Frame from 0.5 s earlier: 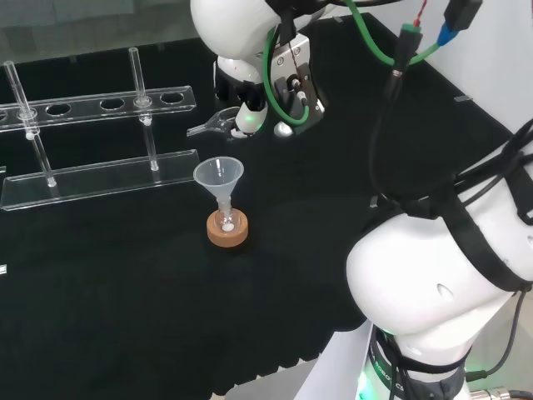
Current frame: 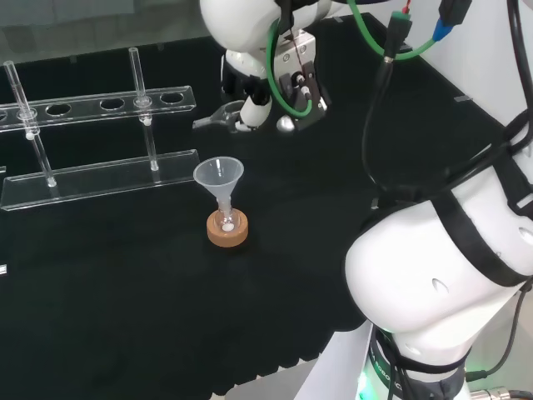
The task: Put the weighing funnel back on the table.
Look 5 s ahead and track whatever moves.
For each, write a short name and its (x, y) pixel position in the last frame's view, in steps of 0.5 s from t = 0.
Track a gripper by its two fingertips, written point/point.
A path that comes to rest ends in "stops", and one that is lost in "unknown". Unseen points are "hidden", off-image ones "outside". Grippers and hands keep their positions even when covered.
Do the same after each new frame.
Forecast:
glass weighing funnel: (227, 115) (247, 112) (267, 110) (285, 111) (296, 128) (296, 145) (293, 159) (292, 165) stops
robot gripper: (241, 127)/(236, 108) (260, 124)/(256, 106) (279, 121)/(275, 103) (297, 121)/(293, 104) (306, 136)/(302, 120) (305, 153)/(301, 137) (301, 168)/(298, 152) (300, 174)/(297, 158) (298, 171)/(294, 153) (295, 161)/(291, 140) (291, 147)/(287, 125)

